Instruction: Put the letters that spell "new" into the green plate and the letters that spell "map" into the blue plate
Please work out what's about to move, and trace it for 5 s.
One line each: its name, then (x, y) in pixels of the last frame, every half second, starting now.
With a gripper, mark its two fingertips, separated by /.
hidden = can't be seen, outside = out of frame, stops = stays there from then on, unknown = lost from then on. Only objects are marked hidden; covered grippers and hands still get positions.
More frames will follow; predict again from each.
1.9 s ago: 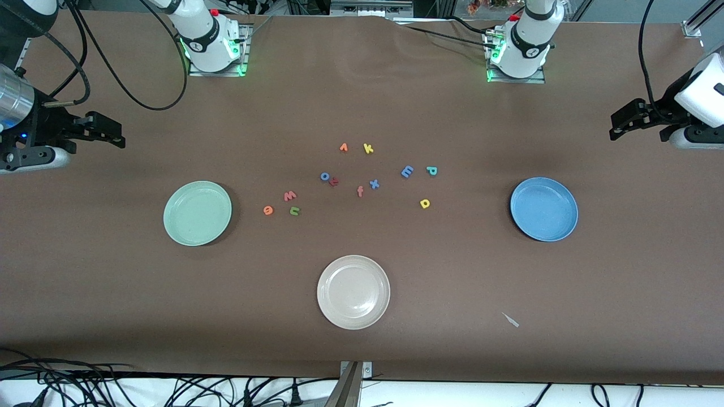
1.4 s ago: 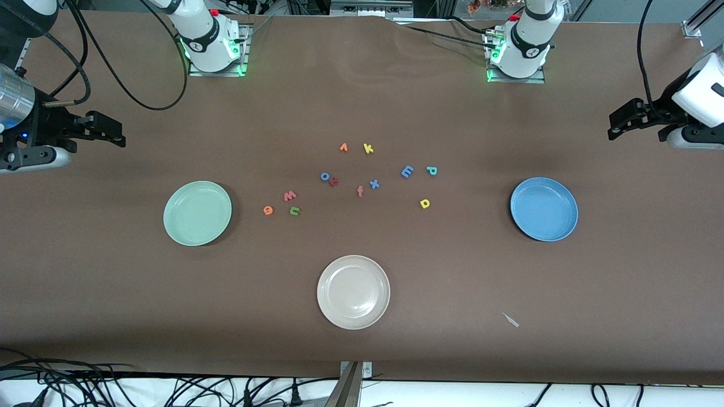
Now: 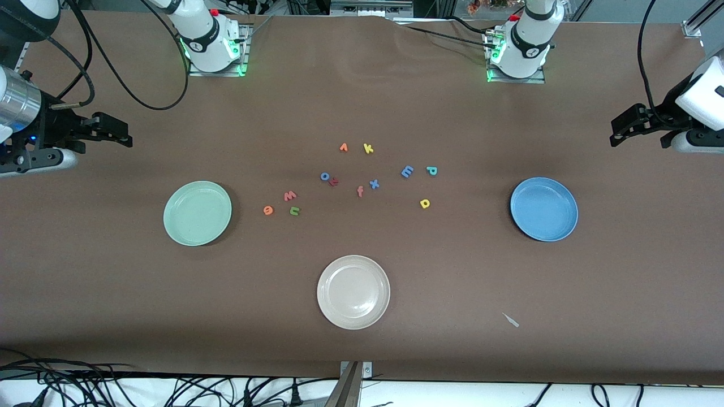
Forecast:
robot's left gripper: (613, 142)/(659, 143) (613, 148)/(659, 149) (611, 151)/(657, 153) (602, 151)/(648, 154) (566, 152)/(611, 159) (486, 156)/(523, 171) (430, 164)/(461, 183) (406, 161)/(432, 179) (396, 160)/(420, 175) (396, 163)/(419, 177) (399, 167)/(413, 175)
robot's right gripper: (87, 149)/(129, 143) (90, 149)/(132, 143) (97, 152)/(138, 144) (148, 166)/(188, 162) (195, 193)/(231, 191) (227, 195)/(259, 198) (251, 195)/(280, 199) (253, 205)/(281, 208) (251, 209)/(278, 213) (257, 211)/(281, 214) (263, 213)/(278, 215)

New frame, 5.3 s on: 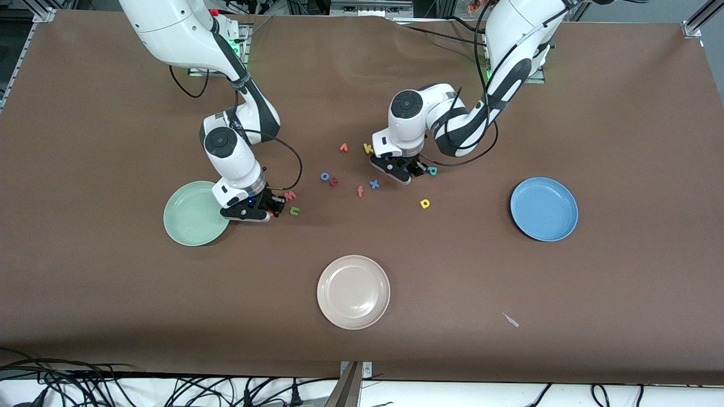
robot's left gripper: (401, 169)/(411, 175) (405, 173)/(411, 177) (421, 183)/(429, 187) (464, 194)/(473, 198) (523, 209)/(532, 213) (536, 206)/(547, 212) (510, 204)/(539, 217) (448, 200)/(479, 206) (415, 203)/(444, 201) (413, 205)/(436, 201) (418, 205)/(429, 203)
robot's right gripper: (266, 214)/(276, 215) (249, 220)/(258, 221) (208, 227)/(218, 226) (198, 225)/(215, 224) (235, 217)/(255, 218) (270, 207)/(290, 210) (282, 208)/(300, 212) (287, 208)/(305, 212) (286, 210)/(304, 214) (289, 211)/(303, 214) (290, 214)/(298, 215)

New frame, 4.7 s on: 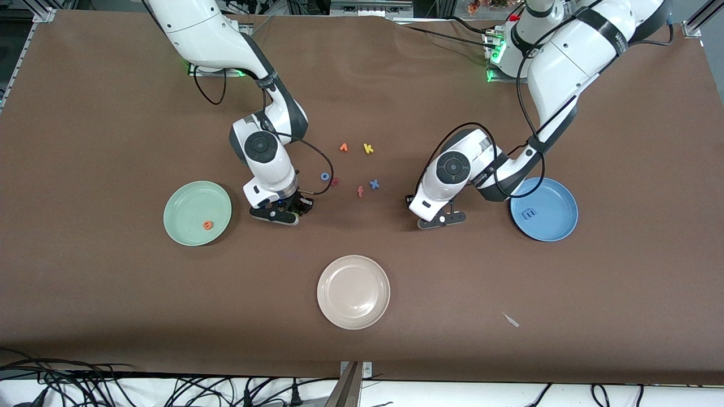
pink letter w: hidden (290, 196) (290, 196) (290, 196) (290, 196) (290, 196) hidden hidden hidden (290, 196) (275, 199)
robot's left gripper: (414, 205)/(433, 202) (419, 205)/(428, 203) (430, 204)/(439, 203) (472, 207)/(482, 208) (518, 205)/(527, 207) (522, 201)/(537, 204) (477, 189)/(507, 192) (429, 168)/(458, 170) (422, 168)/(450, 170) (421, 167)/(443, 169) (424, 168)/(440, 169)
robot's right gripper: (292, 212)/(300, 214) (276, 218)/(285, 219) (216, 223)/(226, 223) (193, 208)/(202, 208) (190, 201)/(210, 200) (236, 194)/(255, 195) (270, 190)/(289, 194) (276, 192)/(292, 199) (281, 192)/(296, 200) (284, 194)/(294, 199) (283, 197)/(290, 200)

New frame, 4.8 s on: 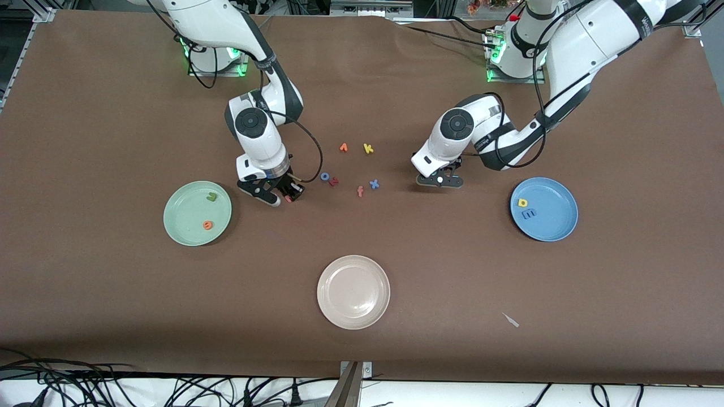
pink letter w: (290, 196) (261, 203) (207, 210) (194, 215) stops
robot's left gripper: (423, 167)/(441, 169) (425, 168)/(438, 169) (426, 169)/(436, 170) (446, 180)/(457, 181) (503, 197)/(515, 200) (536, 200)/(552, 207) (542, 202)/(574, 214) (552, 204)/(586, 214) (558, 200)/(593, 207) (584, 187)/(625, 186) (612, 155)/(657, 153)
robot's right gripper: (286, 195)/(293, 199) (261, 201)/(269, 204) (198, 206)/(207, 206) (174, 210)/(195, 209) (166, 213)/(199, 212) (172, 209)/(209, 208) (146, 201)/(187, 200) (107, 161)/(149, 159) (98, 141)/(142, 139) (93, 143)/(138, 141) (76, 142)/(123, 140)

